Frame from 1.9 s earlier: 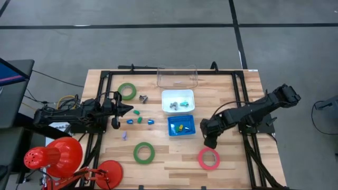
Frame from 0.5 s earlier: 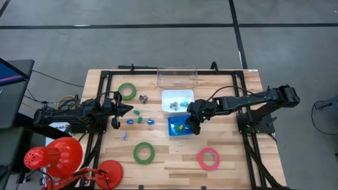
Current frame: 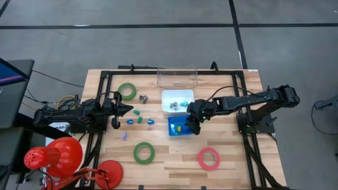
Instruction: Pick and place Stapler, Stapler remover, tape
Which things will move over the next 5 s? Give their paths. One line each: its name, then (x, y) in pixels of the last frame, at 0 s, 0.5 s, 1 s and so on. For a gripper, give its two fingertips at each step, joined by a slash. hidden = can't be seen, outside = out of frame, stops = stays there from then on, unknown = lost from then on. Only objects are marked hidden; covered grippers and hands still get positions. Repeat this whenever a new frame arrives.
robot's right gripper: (185, 125)/(186, 120) (188, 131)/(189, 125) (199, 147)/(198, 139) (206, 155)/(204, 147) (210, 156)/(207, 148) (211, 154)/(209, 144) (210, 154)/(208, 144) (207, 154)/(205, 145) (207, 155)/(205, 146) (206, 152)/(205, 149) (206, 153)/(206, 150)

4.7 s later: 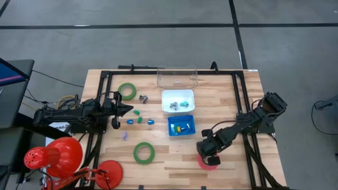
red tape roll: (208, 159) (204, 154) (199, 150) (193, 143) (185, 120) (183, 93) (184, 78) stops
robot's right gripper: (206, 152)/(206, 149) (206, 153)/(205, 150) (203, 148)/(202, 145) (193, 135)/(193, 132) (185, 113)/(186, 110) (186, 85)/(187, 83) (189, 66)/(190, 64) (187, 70)/(189, 68) (187, 74)/(188, 73) stops

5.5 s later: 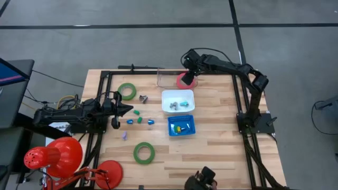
robot's right gripper: (187, 76)/(191, 72) (183, 77)/(187, 71) (174, 84)/(177, 77) (171, 92)/(173, 85) (167, 99)/(168, 93) (167, 105)/(168, 102) (178, 113)/(178, 110) (189, 110)/(189, 110) (196, 109)/(196, 109) (201, 113)/(201, 113) (205, 114)/(205, 114)

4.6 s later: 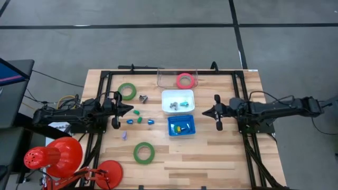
robot's right gripper: (202, 114)/(202, 114) (206, 114)/(206, 114) (207, 114)/(207, 114) (209, 113)/(209, 113) (210, 112)/(210, 112) stops

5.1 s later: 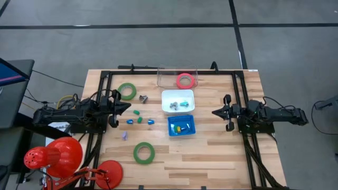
robot's left gripper: (131, 104)/(131, 104) (127, 103)/(127, 103) (132, 102)/(132, 102) (132, 95)/(132, 95) (125, 90)/(125, 90) (128, 91)/(128, 91) (134, 90)/(134, 90) (138, 90)/(138, 90) (141, 93)/(141, 93) (133, 93)/(135, 96) (129, 95)/(133, 101)

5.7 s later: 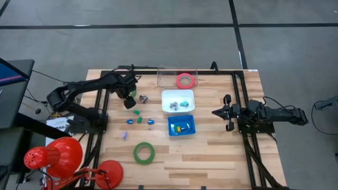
green tape roll: (127, 91) (127, 91) (127, 91) (127, 91) (127, 91) (127, 92) (126, 92) (126, 91) (126, 86) (135, 80) (146, 73)
robot's left gripper: (126, 95)/(130, 101) (126, 96)/(129, 102) (126, 94)/(129, 101) (126, 93)/(129, 102) (126, 95)/(128, 103) (127, 97)/(128, 101) (128, 97)/(128, 100) (127, 96)/(128, 99) (128, 91)/(129, 94) (134, 85)/(135, 88) (148, 78)/(149, 81)

